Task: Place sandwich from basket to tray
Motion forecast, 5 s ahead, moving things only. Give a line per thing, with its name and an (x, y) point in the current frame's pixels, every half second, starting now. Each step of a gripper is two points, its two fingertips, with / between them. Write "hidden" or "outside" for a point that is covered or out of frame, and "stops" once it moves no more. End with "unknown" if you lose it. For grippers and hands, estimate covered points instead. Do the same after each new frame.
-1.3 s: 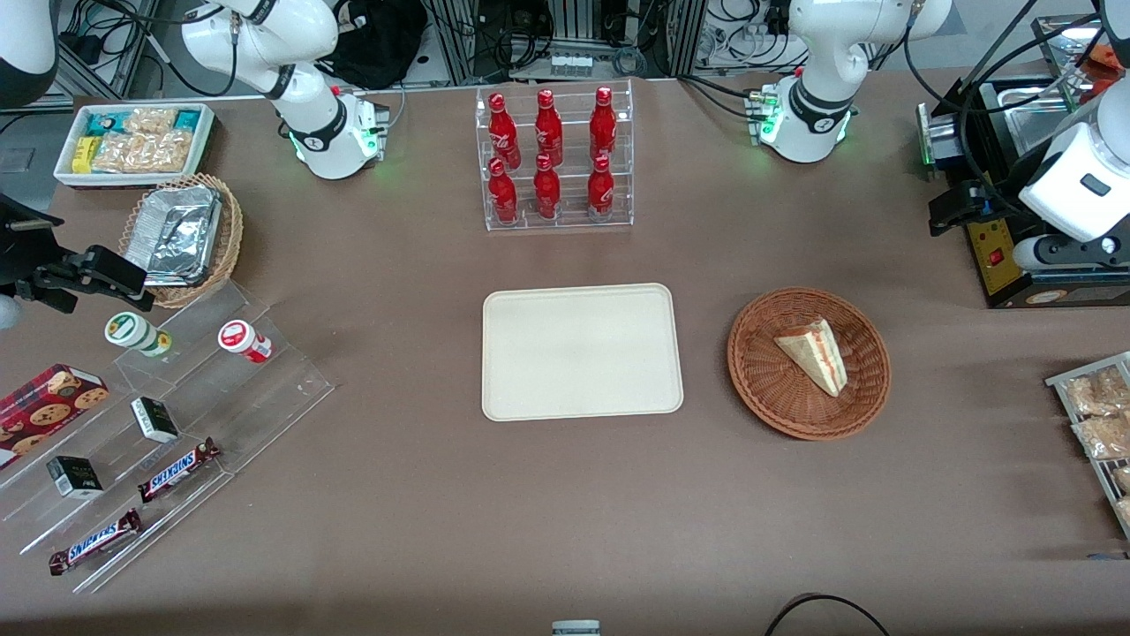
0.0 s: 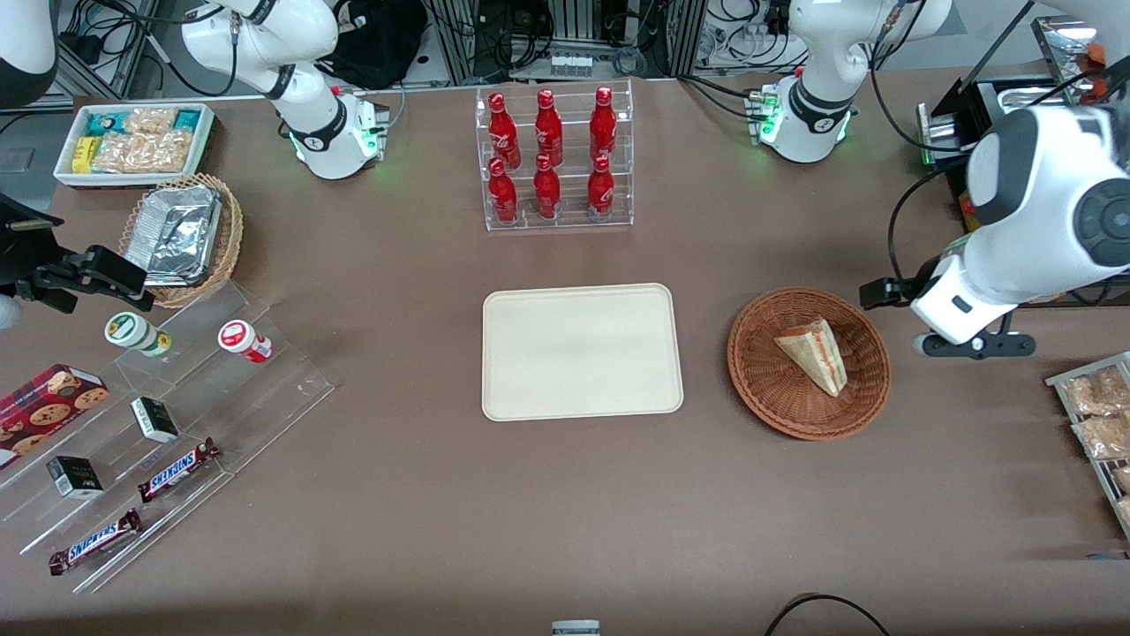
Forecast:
triangular sandwich: (814, 355) (814, 355) (814, 355) (814, 355) (814, 355) (812, 353) (806, 347) (786, 344) (704, 351) (621, 358) (584, 360)
gripper: (868, 304)/(929, 303) (835, 333)/(889, 325) (811, 341)/(856, 320) (807, 345)/(842, 314) (801, 351)/(833, 319) (798, 351)/(824, 324) (809, 338)/(816, 332) (786, 320)/(793, 316) (697, 319)/(704, 317) (615, 322)/(623, 321) (571, 325)/(578, 324)

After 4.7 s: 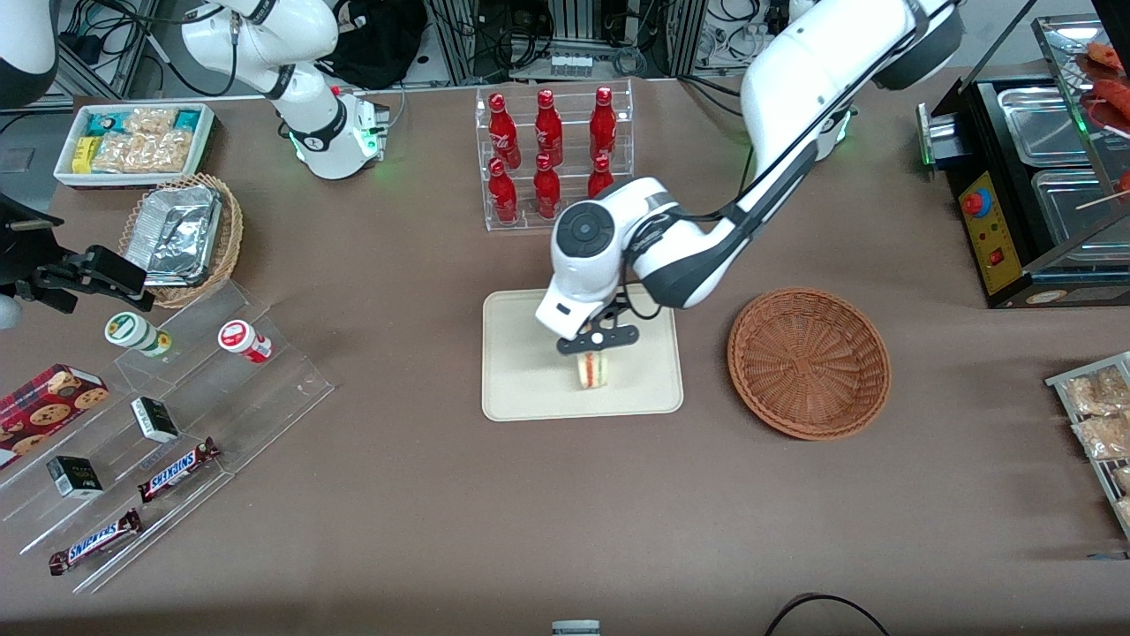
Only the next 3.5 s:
gripper: (584, 325)/(592, 324) (574, 331)/(581, 329) (578, 328)/(584, 327) (569, 328)/(586, 324) (548, 330)/(597, 320) (601, 340)/(653, 322) (677, 347)/(732, 327) (752, 332)/(812, 313)

